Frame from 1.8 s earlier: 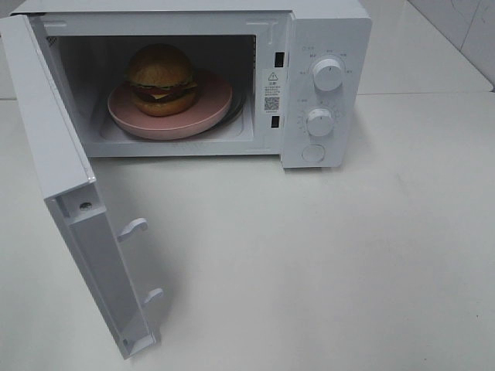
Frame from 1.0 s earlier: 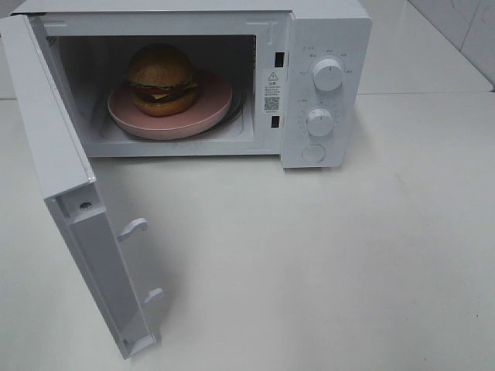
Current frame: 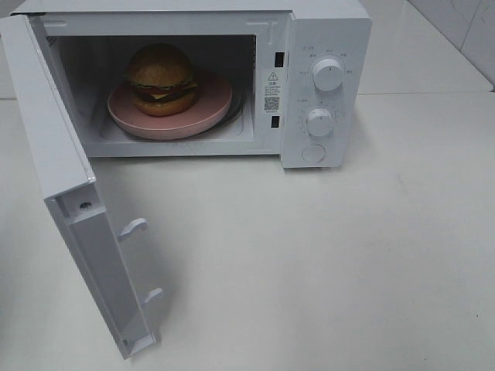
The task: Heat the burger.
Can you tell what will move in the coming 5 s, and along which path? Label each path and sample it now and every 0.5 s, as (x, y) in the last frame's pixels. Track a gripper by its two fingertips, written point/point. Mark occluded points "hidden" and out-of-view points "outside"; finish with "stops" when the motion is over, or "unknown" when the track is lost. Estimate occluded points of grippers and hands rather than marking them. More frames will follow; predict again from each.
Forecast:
white microwave door: (71, 178) (71, 178) (71, 178) (82, 173) (106, 160) (140, 135) (151, 116) (157, 102) (158, 97) stops
left gripper: outside outside outside (53, 147)/(56, 155) (80, 146)/(83, 154) (133, 132)/(138, 138) (170, 102)/(176, 106) (196, 83)/(203, 86) (220, 88)/(228, 91) (224, 88)/(232, 91) (229, 114)/(237, 117)

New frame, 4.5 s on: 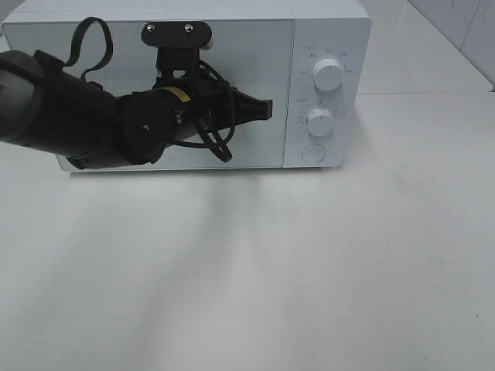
left gripper: (224, 88)/(232, 91) (229, 114)/(237, 117) (234, 139)/(241, 142) (184, 174)/(192, 178) outside outside outside outside outside outside outside

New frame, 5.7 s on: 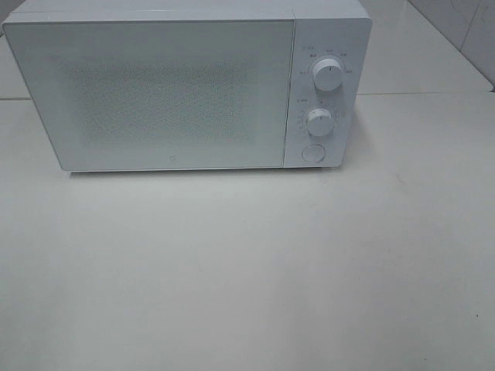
right gripper: outside outside outside outside outside outside (473, 83)/(493, 85) (441, 95)/(482, 96) (409, 106)/(469, 108) (370, 118)/(442, 119) (333, 119)/(403, 121)

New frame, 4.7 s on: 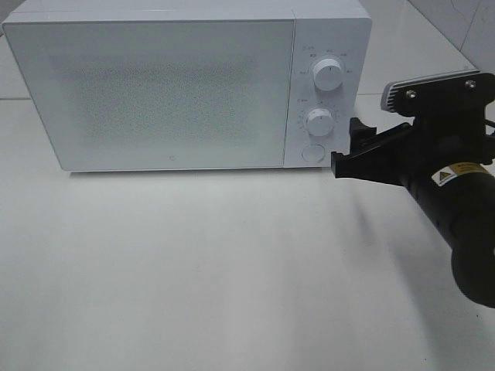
right gripper: (354, 122)/(425, 124) (322, 118)/(391, 119) (293, 116)/(360, 116) (287, 121)/(351, 120) (286, 121)/(349, 120) (289, 120)/(346, 120) (304, 121)/(333, 121) (308, 116)/(331, 127) (314, 112)/(325, 133) (318, 110)/(318, 134) (318, 109)/(316, 134)

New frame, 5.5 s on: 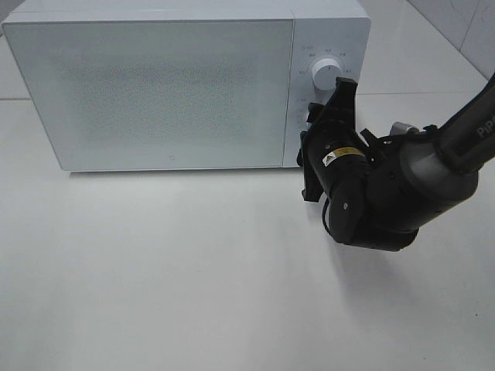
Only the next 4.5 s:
right gripper: (319, 109)/(315, 134) (311, 103)/(306, 148) (298, 108)/(303, 170) (273, 152)/(305, 201) (271, 136)/(329, 117) (322, 158)/(376, 117) (452, 197)/(493, 158) outside outside outside

